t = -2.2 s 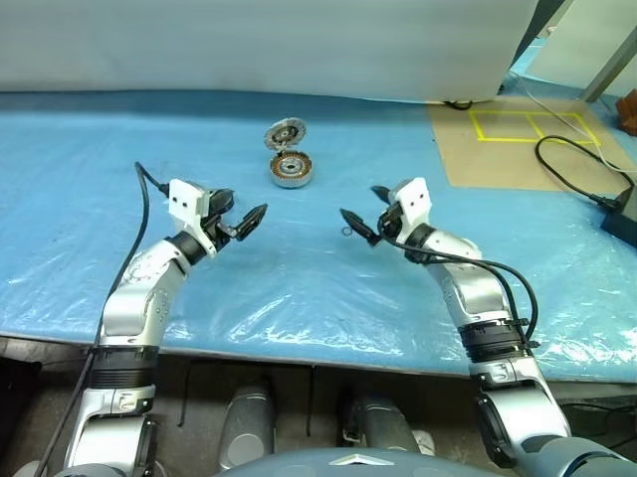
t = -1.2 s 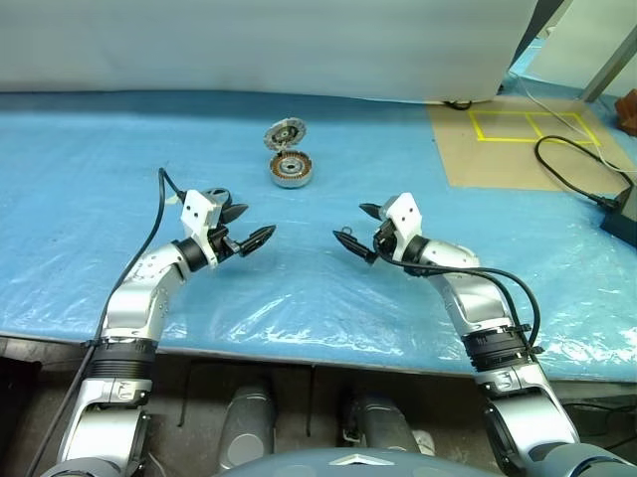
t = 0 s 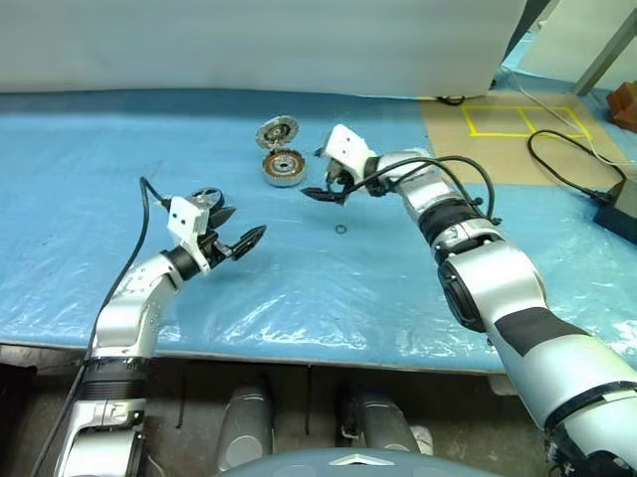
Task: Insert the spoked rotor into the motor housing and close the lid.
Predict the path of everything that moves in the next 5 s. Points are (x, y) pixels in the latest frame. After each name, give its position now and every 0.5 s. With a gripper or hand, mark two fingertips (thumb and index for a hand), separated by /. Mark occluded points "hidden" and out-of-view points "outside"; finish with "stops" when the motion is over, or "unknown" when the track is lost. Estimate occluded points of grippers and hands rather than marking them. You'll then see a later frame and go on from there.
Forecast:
left gripper: (266, 226)/(237, 208) (258, 229)/(226, 213) (255, 242)/(221, 227) (247, 240)/(211, 229) (242, 219)/(206, 209) (248, 219)/(212, 209) (252, 228)/(217, 218) (258, 228)/(222, 218) (263, 226)/(228, 217) (262, 228)/(228, 219) (265, 220)/(230, 211)
right gripper: (301, 190)/(315, 154) (287, 197)/(298, 160) (281, 195)/(291, 159) (276, 194)/(288, 158) (276, 184)/(286, 150) (280, 191)/(290, 157) (282, 205)/(293, 169) (280, 197)/(298, 167) (276, 189)/(296, 160) (272, 193)/(286, 159) (266, 182)/(279, 150)

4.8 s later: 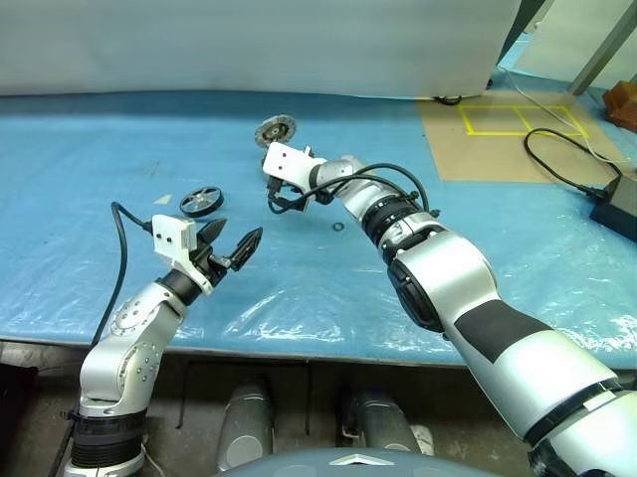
motor housing with hinged lid: (279, 153) (280, 156) (278, 164) (276, 169) (273, 170) (276, 168) (276, 168) (276, 168) (279, 170) (285, 172) (285, 173)
left gripper: (262, 228)/(227, 219) (274, 219)/(240, 207) (292, 224)/(261, 209) (291, 228)/(263, 212) (276, 228)/(245, 213) (260, 239)/(228, 225) (269, 247)/(236, 235) (276, 255)/(241, 243) (280, 253)/(245, 242) (286, 250)/(251, 239) (291, 245)/(256, 234)
right gripper: (270, 195)/(283, 160) (282, 179)/(297, 153) (324, 190)/(346, 173) (323, 197)/(346, 179) (275, 189)/(295, 162) (269, 194)/(281, 163) (270, 203)/(281, 170) (270, 214)/(281, 179) (269, 212)/(283, 177) (270, 204)/(286, 170) (270, 201)/(285, 169)
human hand: outside outside (242, 153)/(256, 133) (185, 153)/(199, 122) outside outside outside outside outside outside outside

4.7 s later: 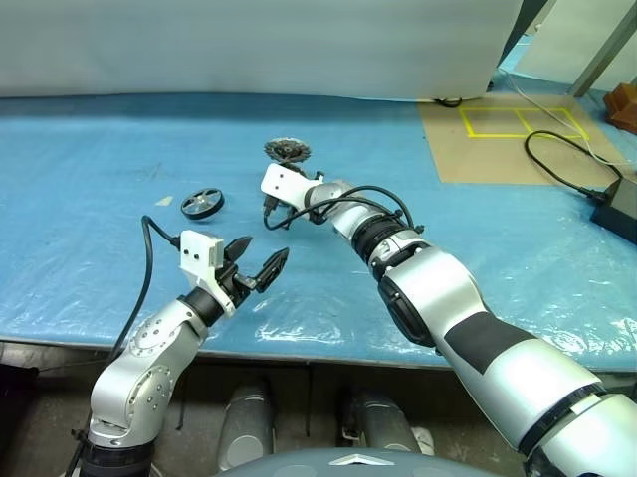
motor housing with hinged lid: (286, 173) (284, 173) (283, 173) (283, 173) (283, 173) (287, 175) (292, 180) (290, 198) (291, 230) (293, 243) (285, 241)
left gripper: (289, 247)/(253, 236) (292, 244)/(257, 233) (296, 241)/(262, 229) (297, 242)/(263, 231) (297, 247)/(263, 237) (298, 250)/(264, 241) (299, 250)/(264, 238) (284, 240)/(251, 226) (265, 230)/(233, 214) (271, 232)/(242, 216) (276, 231)/(247, 215)
right gripper: (270, 203)/(287, 169) (271, 200)/(285, 169) (272, 198)/(283, 169) (275, 199)/(284, 171) (281, 210)/(288, 179) (281, 211)/(289, 183) (281, 206)/(289, 184) (285, 220)/(292, 202) (298, 250)/(303, 232) (307, 264)/(313, 245) (302, 267)/(310, 247)

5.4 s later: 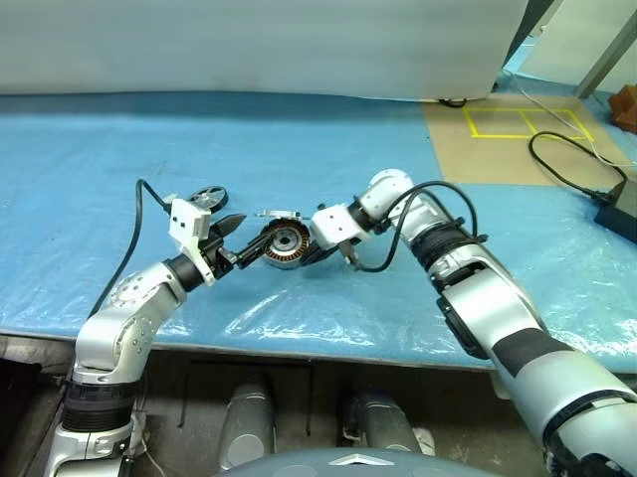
small dark ring washer: hidden hidden (342, 229) (342, 229) (341, 229) (335, 230) (322, 234) (304, 242) (285, 240) stops
left gripper: (276, 231)/(247, 215) (272, 237)/(245, 218) (267, 242)/(241, 219) (268, 244)/(243, 221) (271, 244)/(246, 221) (269, 248)/(245, 224) (263, 258)/(240, 231) (263, 266)/(239, 237) (265, 267)/(241, 240) stops
right gripper: (301, 263)/(310, 244) (319, 245)/(326, 233) (329, 240)/(343, 222) (333, 235)/(349, 218) (336, 232)/(344, 221) (331, 233)/(336, 224) (318, 239)/(320, 229) (300, 248)/(301, 237) (282, 244)/(283, 234) stops

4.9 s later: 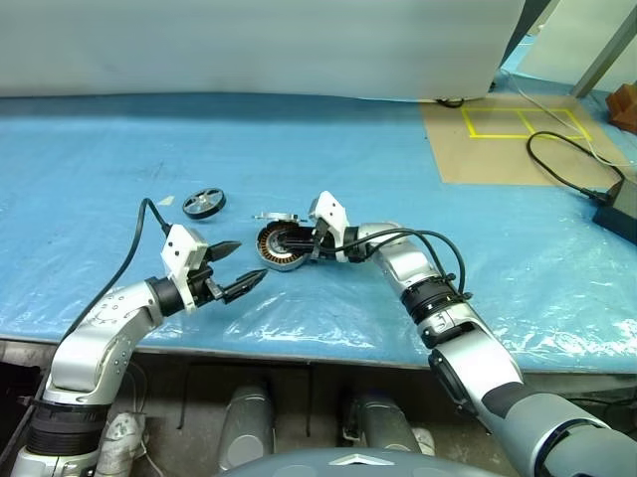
left gripper: (268, 269)/(242, 242) (268, 266)/(242, 239) (268, 265)/(243, 239) (269, 264)/(244, 239) (270, 263)/(244, 238) (273, 262)/(248, 237) (274, 262)/(249, 236) stops
right gripper: (279, 243)/(280, 235) (278, 243)/(279, 232) (278, 240)/(279, 224) (278, 238)/(279, 217) (280, 242)/(283, 236) (277, 238)/(279, 234) (271, 237)/(273, 234) (268, 238)/(271, 234) (269, 232)/(272, 228) stops

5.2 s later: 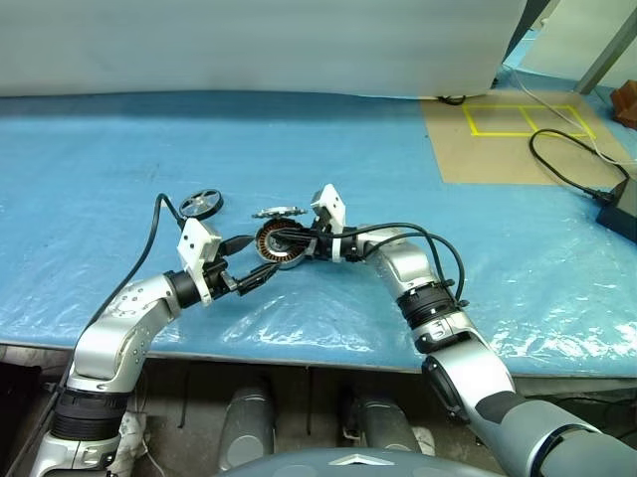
motor housing with hinged lid: (282, 238) (282, 238) (284, 238) (284, 238) (284, 238) (282, 238) (282, 237) (282, 231) (281, 221) stops
left gripper: (280, 263)/(255, 237) (264, 253)/(238, 229) (277, 262)/(254, 235) (279, 253)/(256, 227) (291, 251)/(275, 232) (288, 245)/(281, 237) (293, 242)/(290, 237) stops
right gripper: (270, 235)/(273, 232) (320, 228)/(322, 224) (301, 228)/(303, 224) (299, 231)/(301, 228) (300, 230)/(302, 227) (298, 229)/(300, 226) (275, 223)/(277, 219) (263, 210)/(265, 206) (266, 196)/(268, 192) (264, 179)/(267, 176) (259, 170)/(262, 167)

